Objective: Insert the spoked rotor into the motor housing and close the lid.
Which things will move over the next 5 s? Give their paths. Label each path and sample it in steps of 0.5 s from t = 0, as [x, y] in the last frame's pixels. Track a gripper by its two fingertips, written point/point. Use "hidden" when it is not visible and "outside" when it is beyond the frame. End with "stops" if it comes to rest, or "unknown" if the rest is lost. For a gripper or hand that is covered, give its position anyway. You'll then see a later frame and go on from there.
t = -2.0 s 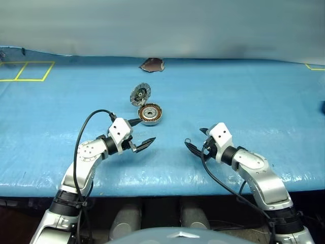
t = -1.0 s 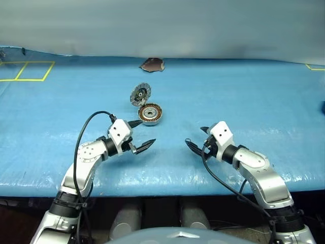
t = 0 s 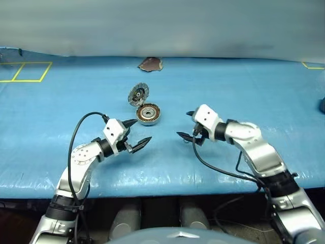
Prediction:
motor housing with hinged lid: [144, 105] [143, 105] [142, 105] [139, 106] [142, 110] [145, 115] [148, 120] [153, 121] [156, 123] [155, 125] [152, 126]
left gripper: [138, 120]/[152, 137] [135, 120]/[149, 137] [133, 123]/[148, 138] [131, 125]/[147, 140] [131, 125]/[146, 141] [131, 125]/[146, 141] [131, 125]/[146, 142] [132, 125]/[146, 142] [134, 126]/[147, 143] stops
right gripper: [186, 113]/[176, 132] [168, 112]/[164, 132] [151, 108]/[149, 130] [146, 109]/[148, 132] [148, 114]/[149, 135] [150, 119]/[150, 138] [152, 124]/[152, 142] [156, 126]/[151, 144] [157, 129]/[151, 146] [157, 129]/[148, 149] [159, 130]/[148, 153]

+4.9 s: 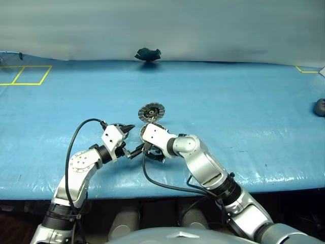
small metal ring: hidden hidden hidden [184, 142] [186, 139] [186, 139] [185, 141] [159, 133] [154, 132] stops
left gripper: [135, 126]/[146, 143] [139, 128]/[150, 146] [142, 130]/[153, 149] [145, 132]/[155, 152] [144, 132]/[155, 151] [144, 132]/[154, 150] [143, 135]/[153, 155] [140, 136]/[150, 155] [140, 134]/[150, 153] stops
right gripper: [157, 129]/[145, 154] [169, 132]/[157, 151] [181, 135]/[168, 148] [191, 137]/[181, 144] [190, 137]/[183, 141] [188, 137]/[183, 140] [185, 140]/[182, 142] [160, 131]/[156, 135] [154, 131]/[151, 133] stops

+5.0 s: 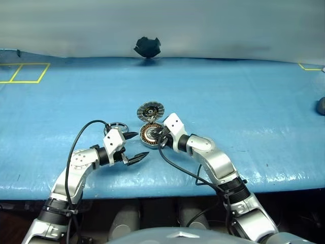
left gripper: [139, 133]/[149, 152] [138, 133]/[149, 151] [138, 133]/[148, 151] [138, 133]/[148, 151] [137, 133]/[148, 151] [137, 133]/[148, 151] [137, 133]/[148, 151] [137, 133]/[148, 151] [137, 133]/[148, 151] [137, 133]/[148, 151] [132, 130]/[144, 147]

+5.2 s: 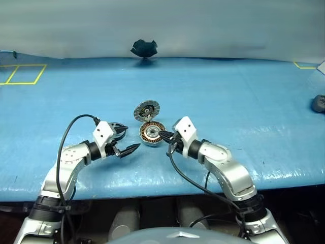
spoked rotor: [114, 132] [115, 131] [113, 131] [112, 132] [112, 132] [111, 133] [110, 134] [112, 135] [115, 135] [123, 131] [130, 129]
left gripper: [128, 127]/[141, 144] [114, 109]/[126, 128] [106, 104]/[115, 125] [106, 116]/[111, 131] [106, 123]/[108, 136] [106, 127]/[107, 139] [107, 131]/[106, 140] [110, 130]/[108, 139] [114, 129]/[112, 138] [121, 125]/[119, 135] [127, 123]/[125, 133]
right gripper: [159, 132]/[158, 134] [163, 133]/[162, 135] [162, 134]/[161, 135] [160, 139]/[159, 141] [156, 142]/[155, 144] [154, 143]/[153, 145] [153, 143]/[152, 145] [154, 142]/[153, 144] [155, 142]/[154, 143] [160, 144]/[159, 146] [162, 146]/[161, 148]

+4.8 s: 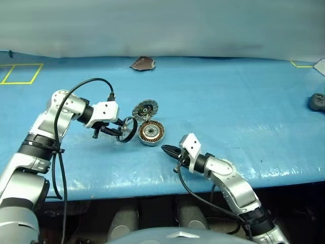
spoked rotor: [127, 130] [134, 128] [140, 127] [146, 127] [150, 126] [151, 127] [153, 128] stops
left gripper: [125, 124]/[122, 134] [131, 123]/[129, 132] [137, 121]/[135, 131] [143, 122]/[141, 132] [147, 122]/[145, 131] [149, 121]/[146, 131] [147, 117]/[147, 134] [144, 116]/[146, 135] [140, 120]/[142, 139] [139, 126]/[139, 145] [141, 131]/[143, 150]
right gripper: [162, 146]/[161, 147] [162, 147]/[161, 148] [162, 147]/[161, 148] [162, 147]/[161, 148] [162, 147]/[161, 149] [161, 147]/[160, 149] [161, 147]/[160, 148] [162, 147]/[161, 148] [164, 146]/[163, 147] [168, 136]/[167, 138] [168, 121]/[167, 123]

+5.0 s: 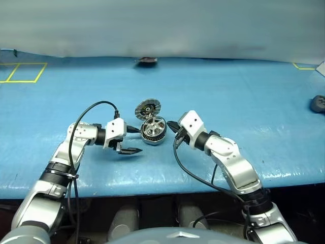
left gripper: [141, 131]/[143, 150] [139, 129]/[143, 147] [137, 129]/[143, 146] [137, 129]/[143, 146] [137, 128]/[143, 145] [137, 127]/[144, 144] [137, 126]/[144, 143] [132, 122]/[137, 132] [128, 118]/[129, 121] [129, 110]/[130, 111] [135, 100]/[136, 102]
right gripper: [168, 121]/[167, 123] [158, 126]/[157, 128] [153, 125]/[150, 129] [155, 122]/[150, 128] [161, 118]/[156, 124] [166, 110]/[163, 114] [171, 102]/[170, 104] [174, 111]/[173, 112] [179, 122]/[178, 124] [180, 128]/[178, 130] [178, 133]/[176, 134]

